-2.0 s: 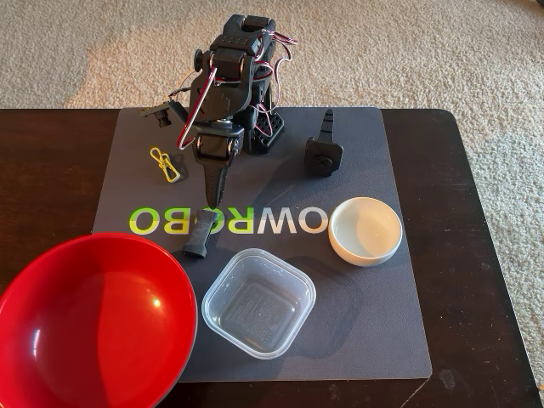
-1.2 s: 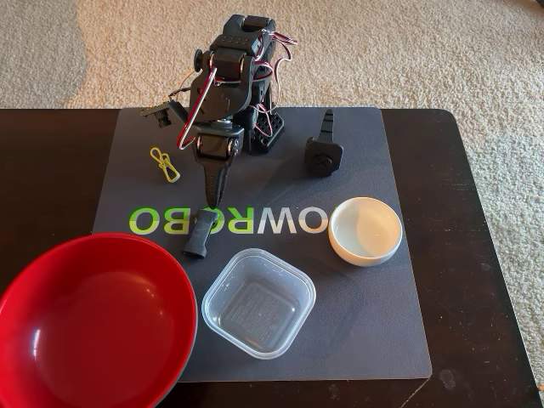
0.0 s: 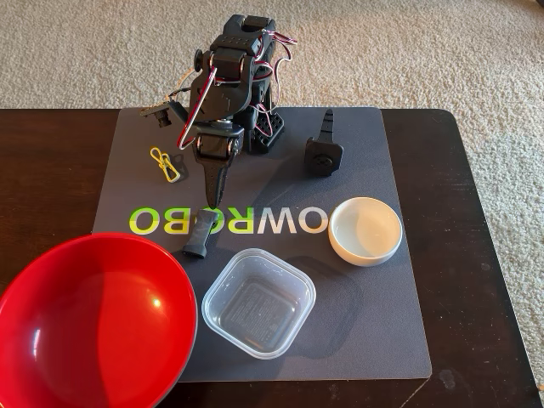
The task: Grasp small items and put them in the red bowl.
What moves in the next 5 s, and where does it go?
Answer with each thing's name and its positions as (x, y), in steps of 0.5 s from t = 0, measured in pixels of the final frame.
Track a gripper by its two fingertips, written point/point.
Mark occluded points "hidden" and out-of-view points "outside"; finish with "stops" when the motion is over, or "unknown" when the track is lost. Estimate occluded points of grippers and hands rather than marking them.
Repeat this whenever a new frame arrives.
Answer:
small white bowl: (366, 231) (366, 231) (366, 231) (366, 231) (366, 231) (366, 231) (379, 238) (379, 238) (379, 238) (377, 237) (360, 237)
black robot gripper: (214, 205)/(212, 208) (214, 205)/(212, 208) (214, 205)/(212, 208) (226, 209)/(228, 212) (260, 205)/(266, 207) (299, 199)/(309, 200) (299, 237)/(335, 238) (296, 234)/(333, 235) (293, 204)/(333, 208) (328, 226)/(358, 227) (326, 225)/(336, 228)

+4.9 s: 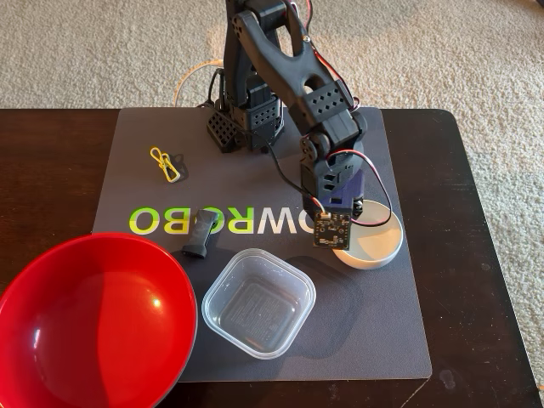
small white bowl: (367, 235) (331, 246) (212, 224) (117, 274) (91, 320) (100, 333) (106, 341) stops
clear plastic container: (258, 303) (258, 303) (255, 310) (253, 312) (253, 312) (253, 312) (253, 312) (253, 312) (253, 313) (264, 271) (191, 272)
black robot gripper: (333, 224)/(343, 226) (298, 229)/(304, 235) (201, 203)/(201, 210) (119, 243)/(116, 251) (90, 280)/(88, 297) (91, 285)/(90, 317) (114, 283)/(118, 323) (173, 272)/(186, 307) (231, 262)/(254, 291) (237, 229)/(250, 244) (183, 227)/(186, 234)

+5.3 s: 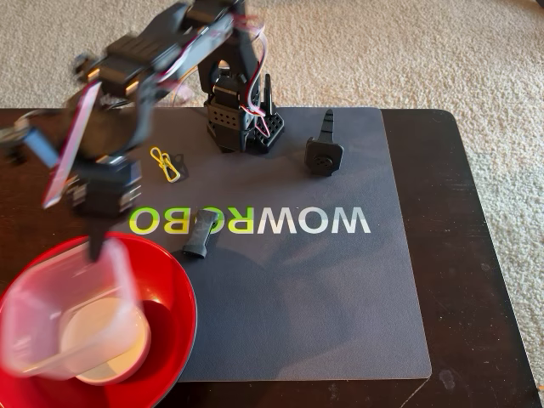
clear plastic container: (71, 309) (65, 324) (59, 338) (56, 344) stops
dark grey flat clip: (200, 234) (200, 234) (200, 234) (200, 234) (200, 234) (195, 230) (184, 221) (167, 241) (143, 279) (125, 264) (111, 255)
black robot gripper: (97, 252)/(94, 261) (137, 226)/(149, 236) (176, 199)/(205, 211) (179, 200)/(217, 212) (174, 220)/(210, 230) (184, 225)/(213, 233) (187, 212)/(204, 220) (172, 234)/(193, 252) (151, 269)/(178, 298) (132, 256)/(169, 289) (116, 249)/(160, 285)

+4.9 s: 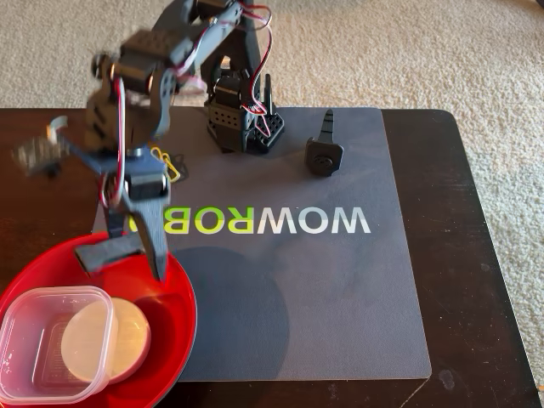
dark grey flat clip: (110, 252) (112, 267) stops
yellow wire clip: (165, 165) (165, 165) (165, 165) (165, 165) (165, 165) (165, 165) (164, 165) (159, 171) (153, 181) (128, 214) (109, 302)
black robot gripper: (116, 246)/(161, 281) (115, 265)/(155, 298) (124, 178)/(146, 214) (133, 152)/(160, 182) (142, 148)/(180, 169) (150, 157)/(191, 161) (154, 160)/(175, 163) (157, 168)/(169, 171) (158, 179)/(169, 184) (140, 214)/(151, 222) (116, 263)/(142, 280)

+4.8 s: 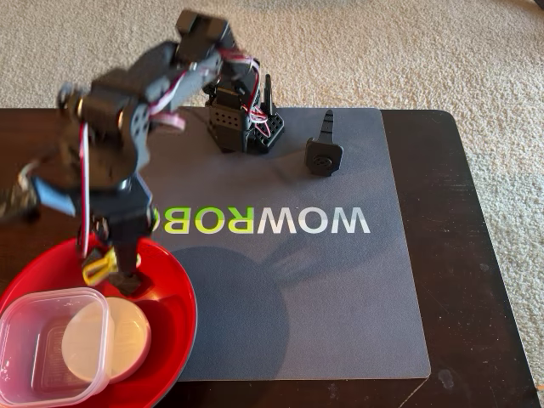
yellow wire clip: (103, 267) (119, 354) stops
black pointed plastic part: (325, 150) (325, 150) (325, 150) (325, 150) (325, 150) (312, 176) (260, 217) (188, 244) (132, 266) (144, 283) (150, 290)
black robot gripper: (118, 264)/(128, 275) (114, 261)/(162, 289) (176, 233)/(217, 241) (238, 205)/(273, 194) (300, 178)/(328, 146) (292, 189)/(311, 175) (232, 213)/(247, 214) (170, 227)/(179, 234) (126, 229)/(129, 241) (142, 201)/(141, 215) (185, 207)/(183, 217)

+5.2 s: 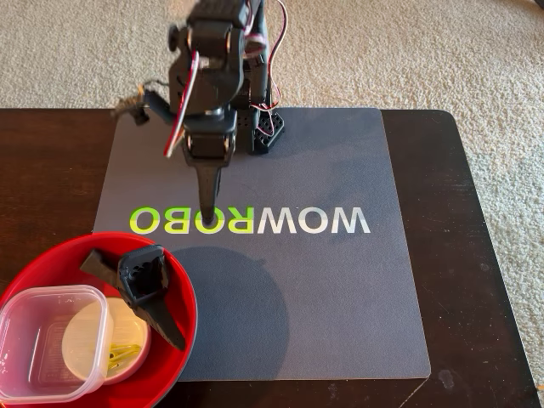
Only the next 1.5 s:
black robot gripper: (209, 218)/(207, 225) (235, 218)/(235, 223) (235, 220)/(235, 225) (230, 221)/(230, 225)

